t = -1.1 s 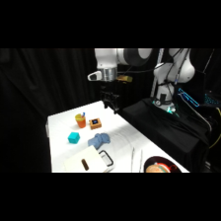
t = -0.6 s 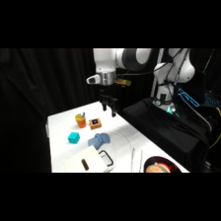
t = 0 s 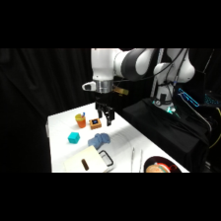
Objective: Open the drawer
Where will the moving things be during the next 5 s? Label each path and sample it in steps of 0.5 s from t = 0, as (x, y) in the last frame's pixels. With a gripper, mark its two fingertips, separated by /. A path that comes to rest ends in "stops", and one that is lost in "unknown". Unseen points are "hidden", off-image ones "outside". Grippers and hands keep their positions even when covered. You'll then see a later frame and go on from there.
wooden drawer with red front and black handle: (91, 168) (91, 168) (91, 168) (91, 168) (91, 168) (91, 168) (91, 168) (94, 166) (101, 161) (110, 155) (111, 154)
gripper: (100, 117)/(109, 125) (97, 125)/(105, 135) (98, 133)/(105, 143) (100, 140)/(107, 151) (100, 144)/(107, 155) (100, 148)/(107, 160) (98, 149)/(105, 161) (100, 150)/(108, 162) (108, 146)/(116, 156) (114, 138)/(122, 148) (119, 135)/(127, 144)

